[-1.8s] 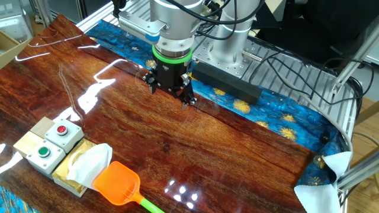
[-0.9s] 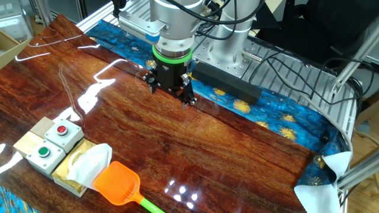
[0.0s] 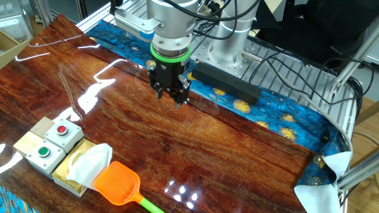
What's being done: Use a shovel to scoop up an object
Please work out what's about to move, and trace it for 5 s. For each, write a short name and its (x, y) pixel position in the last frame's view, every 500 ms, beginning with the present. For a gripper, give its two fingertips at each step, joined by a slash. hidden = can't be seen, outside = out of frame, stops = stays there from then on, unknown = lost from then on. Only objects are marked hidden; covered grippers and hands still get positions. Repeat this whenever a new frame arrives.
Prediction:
gripper: (179, 107)/(159, 96) (172, 105)/(165, 102) (171, 105)/(166, 102) (171, 105)/(166, 102) (171, 105)/(166, 102) (171, 105)/(166, 102) (168, 104)/(168, 104) (168, 104)/(168, 104) (169, 106)/(169, 106) (173, 116)/(173, 116) (179, 130)/(179, 130)

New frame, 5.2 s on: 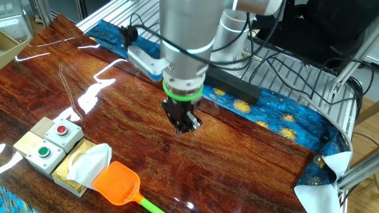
gripper: (180, 134)/(180, 134) (181, 146)/(181, 146) stops

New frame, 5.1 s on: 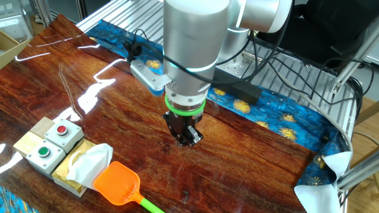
gripper: (181, 145)/(181, 145) (181, 147)/(181, 147) (181, 146)/(181, 146) (181, 146)/(181, 146) (182, 148)/(181, 148) (180, 161)/(180, 161) (181, 175)/(178, 169) (181, 185)/(180, 178) (180, 199)/(180, 184) (178, 208)/(181, 192) (176, 211)/(181, 196)

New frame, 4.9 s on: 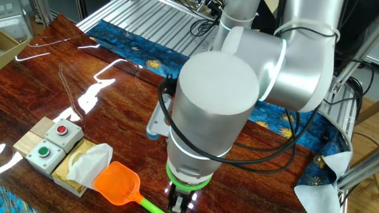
gripper: (176, 210)/(181, 195) (175, 212)/(182, 198) (177, 209)/(180, 202) (179, 205)/(179, 205) (178, 206)/(178, 206) (178, 205)/(178, 205) (178, 206)/(178, 206) (177, 211)/(178, 207) outside outside outside

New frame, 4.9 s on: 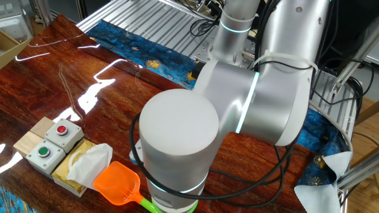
gripper: outside outside outside outside/(178, 210) outside/(178, 209) outside/(178, 211) outside/(177, 212) outside outside outside outside

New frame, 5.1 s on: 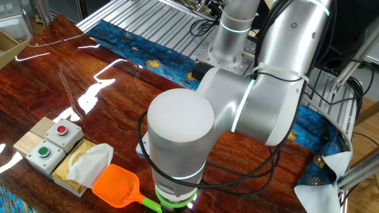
gripper: outside outside outside outside/(180, 212) outside/(181, 211) outside/(182, 210) outside/(184, 210) outside/(183, 210) outside/(181, 209) outside/(178, 208) (173, 211)/(176, 205)

